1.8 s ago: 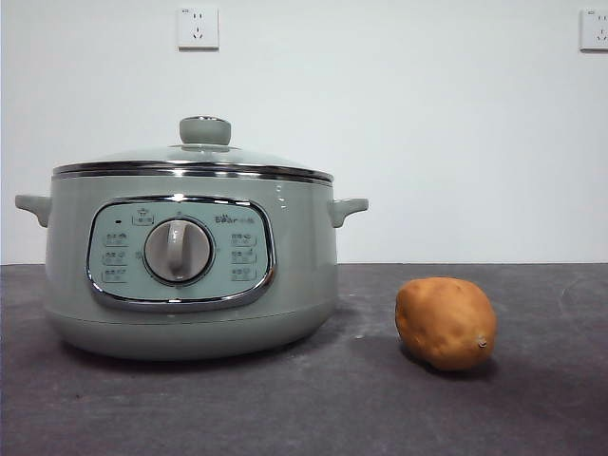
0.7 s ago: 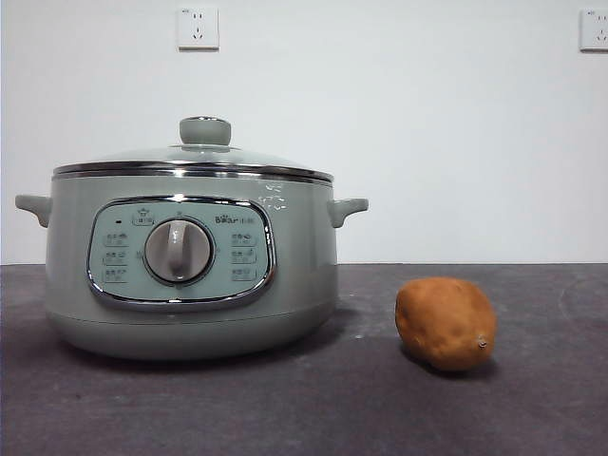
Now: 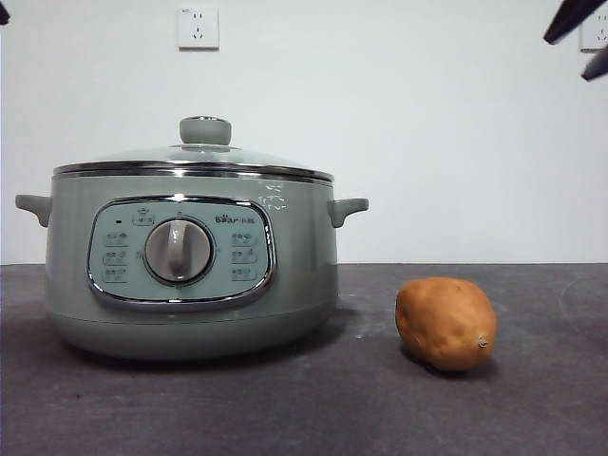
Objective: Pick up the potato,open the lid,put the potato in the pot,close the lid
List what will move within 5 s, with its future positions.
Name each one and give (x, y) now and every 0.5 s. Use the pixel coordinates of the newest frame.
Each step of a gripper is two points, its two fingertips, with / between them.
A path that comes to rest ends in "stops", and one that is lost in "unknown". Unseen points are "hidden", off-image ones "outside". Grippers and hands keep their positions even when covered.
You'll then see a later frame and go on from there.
orange-brown potato: (446, 324) (446, 324) (448, 324) (465, 298) (499, 204) (510, 200) (506, 197) (467, 161) (333, 85) hidden hidden
glass pot lid with knob: (194, 155) (194, 155) (194, 155) (194, 155) (194, 155) (194, 155) (190, 146) (176, 114) hidden hidden hidden
left gripper: (4, 23)/(9, 16) (12, 14)/(18, 8) (18, 8)/(25, 2) (29, 26)/(45, 10) (88, 99)/(140, 50) (174, 131)/(229, 111) (180, 130)/(227, 125) (160, 85)/(208, 80) outside outside outside
right gripper: (547, 41)/(584, 77) (463, 177)/(536, 199) (398, 293)/(496, 298) (417, 297)/(499, 284) (447, 205)/(539, 193) (456, 202)/(552, 191) (453, 199)/(549, 188) (419, 162)/(508, 155) (297, 80)/(368, 88) (226, 176)/(288, 184) (177, 237)/(242, 246)

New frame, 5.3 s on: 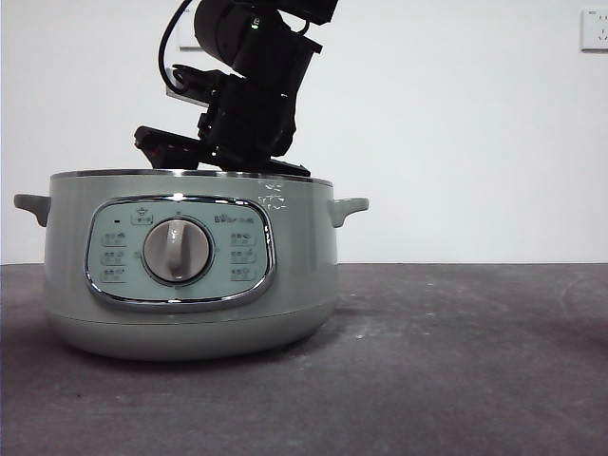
glass pot lid with knob: hidden (78, 8) (153, 107) (185, 146) (189, 151) (194, 155) stops
left gripper: outside outside (144, 80)/(195, 77) (178, 131)/(227, 128) (182, 138)/(230, 134) (185, 144)/(234, 140) (168, 119)/(215, 116) (133, 16)/(140, 12) outside (66, 54)/(72, 46) (72, 75)/(79, 66)
right gripper: (171, 237)/(249, 248) outside outside outside outside outside outside outside outside (533, 52)/(540, 64) (527, 60)/(535, 71)

